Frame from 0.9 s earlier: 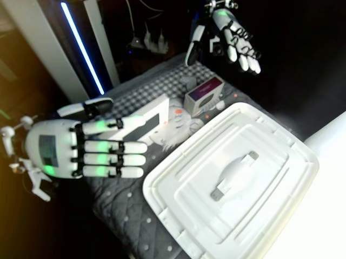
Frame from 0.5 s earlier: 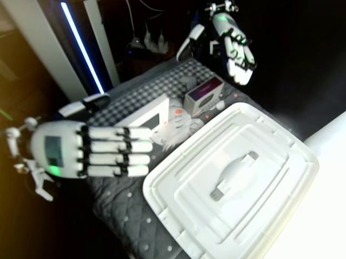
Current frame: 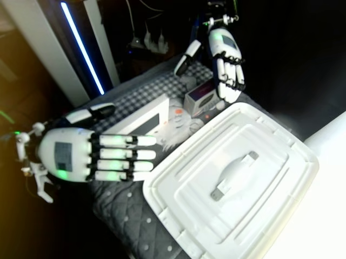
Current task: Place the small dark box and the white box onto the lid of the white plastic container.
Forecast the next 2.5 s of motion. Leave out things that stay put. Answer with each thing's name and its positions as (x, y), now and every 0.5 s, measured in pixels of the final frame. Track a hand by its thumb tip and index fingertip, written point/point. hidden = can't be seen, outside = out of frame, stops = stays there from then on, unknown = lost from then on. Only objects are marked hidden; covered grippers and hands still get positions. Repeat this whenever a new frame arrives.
white flat box with dark panel: (137, 127) (136, 126) (135, 126) (138, 123) (166, 133) (181, 149)
small dark purple-topped box: (204, 96) (204, 95) (203, 93) (211, 92) (233, 109) (259, 133)
left robot hand: (114, 108)/(155, 141) (112, 115)/(149, 138) (110, 122)/(143, 135) (109, 128)/(140, 137) (133, 138)/(166, 146) (173, 141)/(230, 148)
right robot hand: (177, 74)/(222, 97) (182, 78)/(214, 96) (186, 82)/(205, 96) (196, 84)/(209, 94) (216, 102)/(233, 113) (226, 109)/(284, 131)

